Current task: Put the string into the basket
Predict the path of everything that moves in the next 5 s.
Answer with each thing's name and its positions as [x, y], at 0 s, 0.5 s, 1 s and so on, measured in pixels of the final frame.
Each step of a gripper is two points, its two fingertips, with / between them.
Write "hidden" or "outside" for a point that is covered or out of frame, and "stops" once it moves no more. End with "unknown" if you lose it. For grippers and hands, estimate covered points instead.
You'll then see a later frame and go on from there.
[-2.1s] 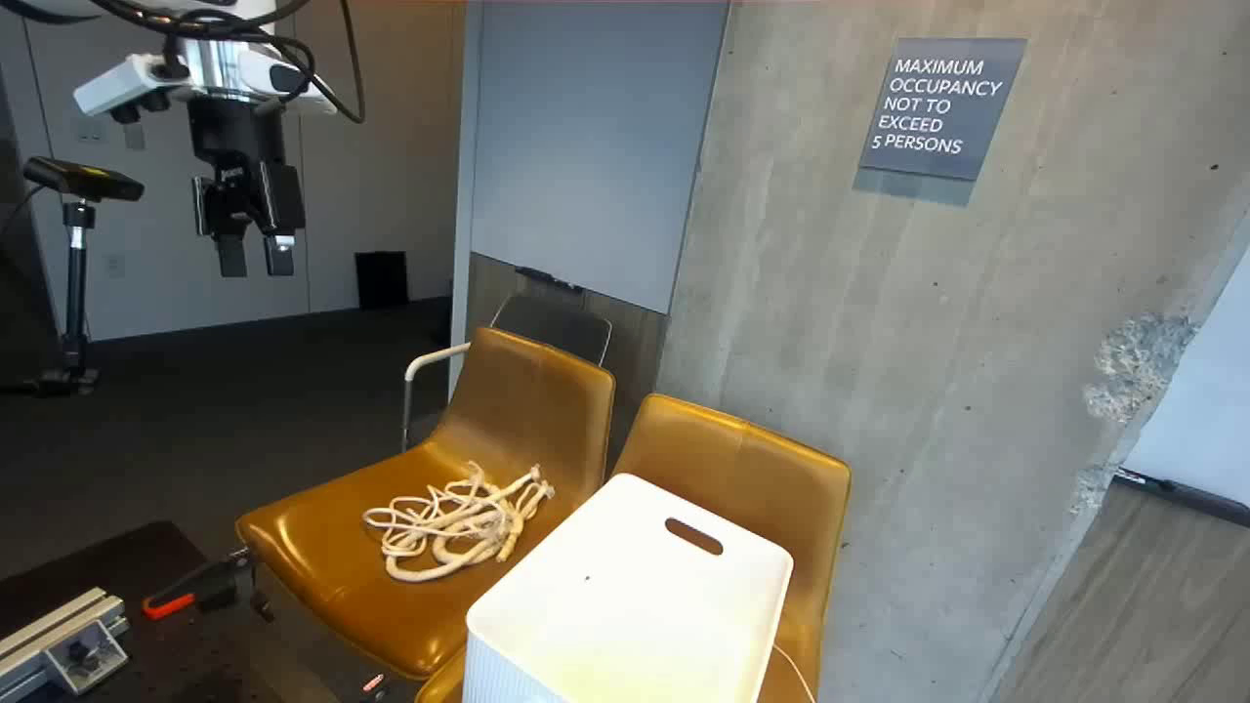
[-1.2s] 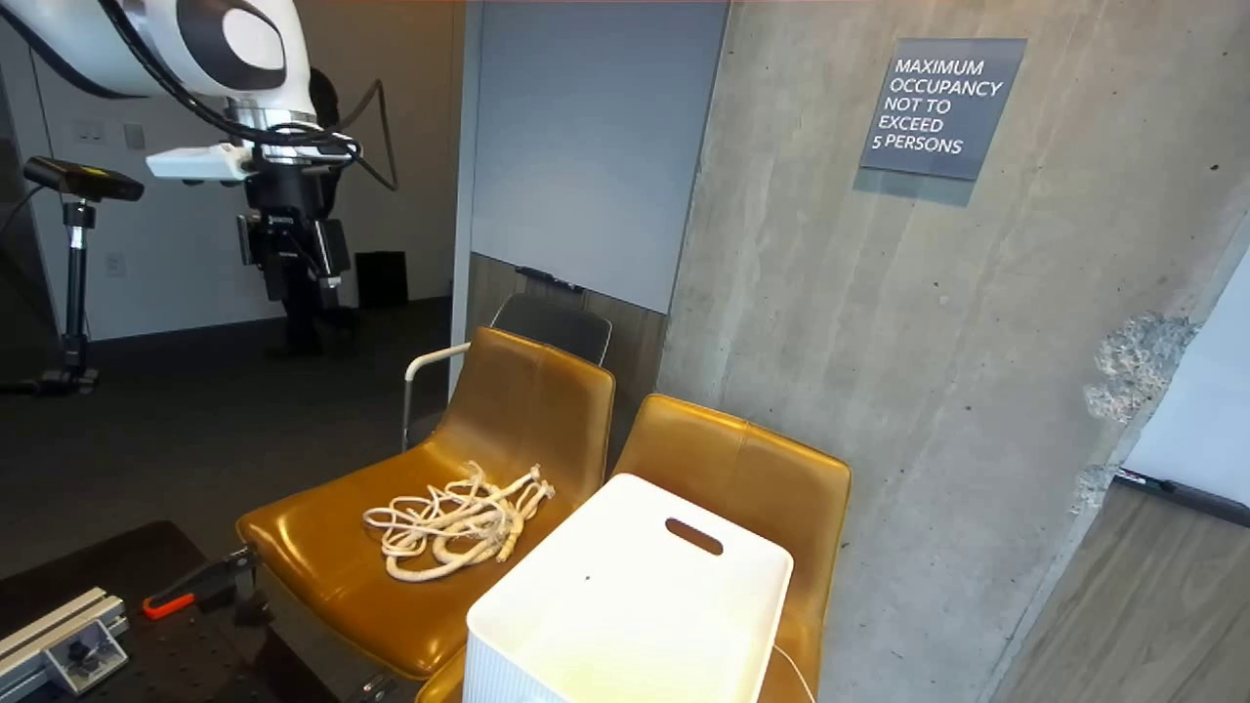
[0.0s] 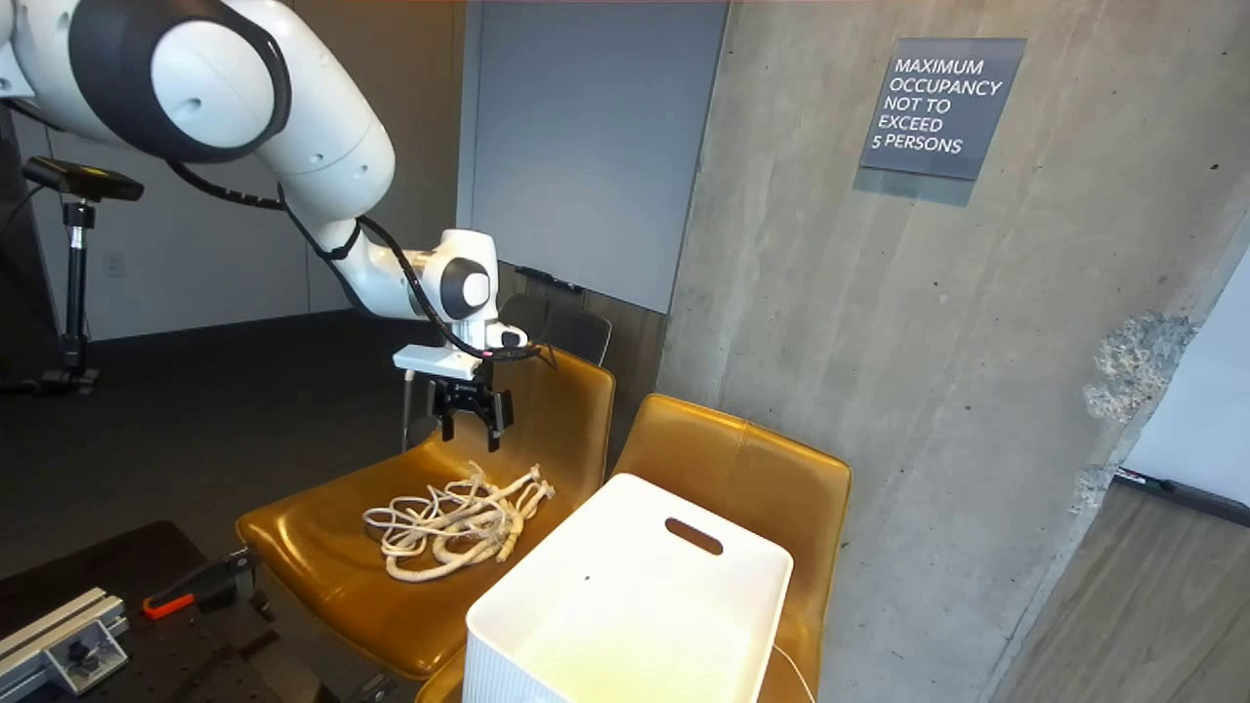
long thick white rope: [469, 535] [469, 535] [469, 535] [469, 537] [469, 540] [465, 519] [459, 482] [468, 431] [494, 364] [542, 284] [589, 308]
short thick white rope: [481, 523] [481, 523] [481, 523] [482, 527] [484, 530] [479, 510] [470, 475] [479, 430] [510, 373] [561, 275] [646, 204]
short thin frayed string: [465, 514] [465, 514] [465, 514] [466, 516] [468, 518] [464, 508] [457, 490] [467, 455] [496, 402] [554, 310] [647, 235]
gripper: [495, 448]/[453, 439] [515, 491]/[474, 484] [536, 505]/[493, 501] [544, 541]/[501, 537] [532, 554]/[499, 554] [518, 545]/[512, 545] [484, 478]/[480, 478] [491, 396]/[488, 396] [524, 313]/[521, 313] [577, 204]/[573, 205] [692, 71]/[686, 74]

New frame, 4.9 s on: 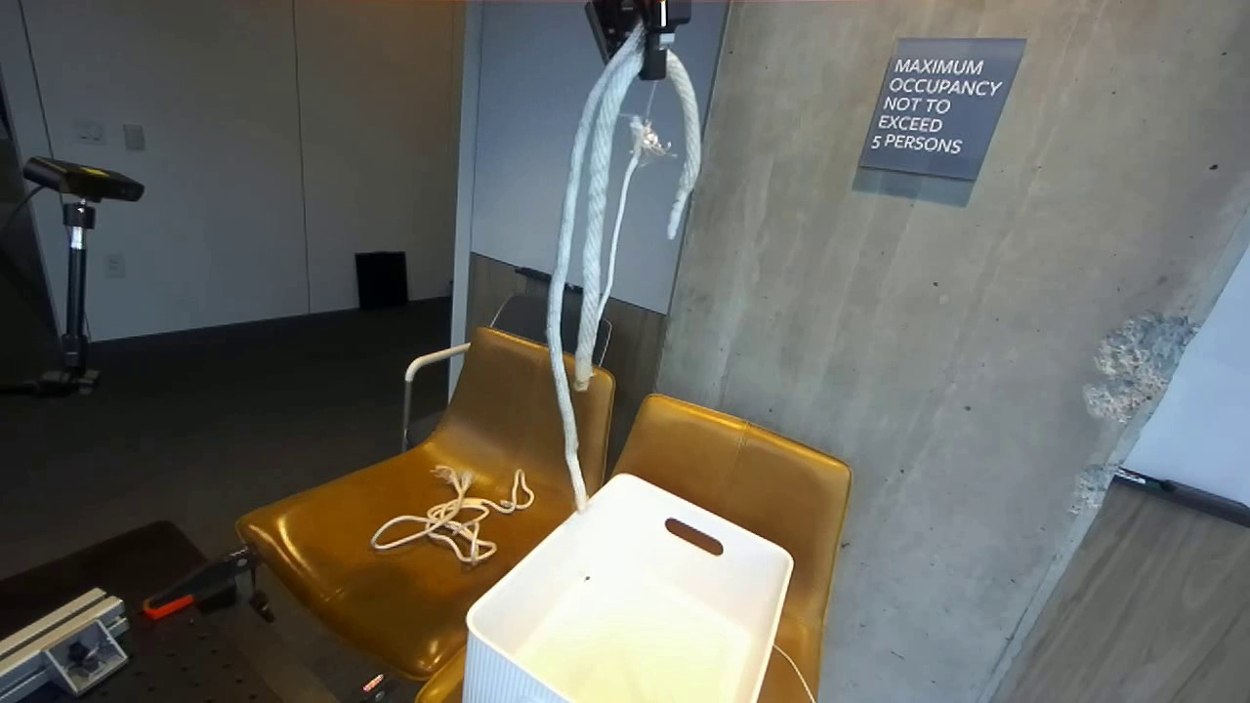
long thick white rope: [582, 258] [629, 613] [637, 635] stops
short thick white rope: [627, 187] [757, 311] [678, 434] [632, 525] [620, 570] [614, 658] [615, 670] stops
short thin frayed string: [623, 213] [780, 374] [672, 475] [637, 541] [631, 586] [642, 655] stops
gripper: [667, 81]/[662, 84] [804, 174]/[795, 176] [729, 361]/[722, 360] [653, 434]/[647, 432] [671, 452]/[663, 449] [675, 438]/[629, 429] [556, 423]/[495, 410] [463, 426]/[403, 417] [433, 441]/[378, 437] [458, 473]/[408, 470] [470, 521]/[421, 518]

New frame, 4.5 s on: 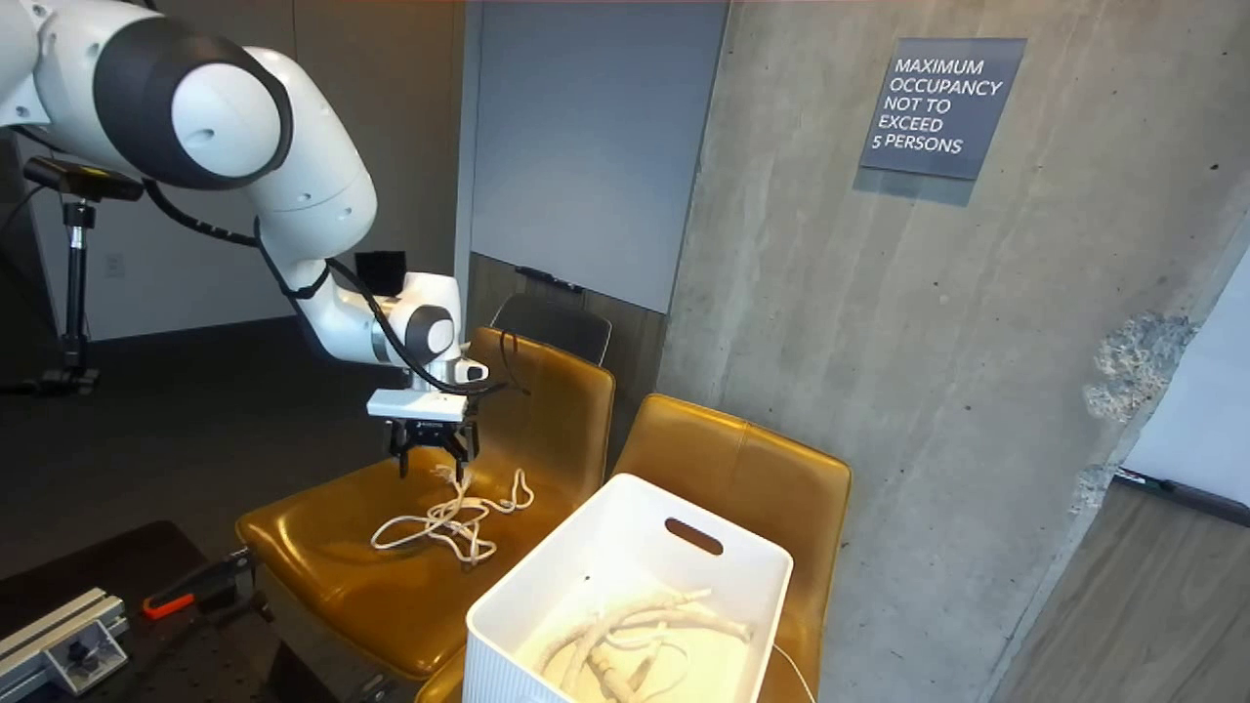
long thin white string: [453, 516] [452, 516] [451, 517] [454, 519] [471, 482] [508, 414] [590, 370] [704, 350] [681, 421] [607, 480] [600, 457]
gripper: [460, 476]/[409, 474] [470, 523]/[422, 520] [459, 534]/[422, 532] [444, 539]/[436, 538] [472, 471]/[472, 471] [512, 380]/[512, 380] [591, 322]/[591, 322] [721, 295]/[721, 295] [718, 351]/[718, 351] [606, 443]/[606, 443] [595, 385]/[595, 385]

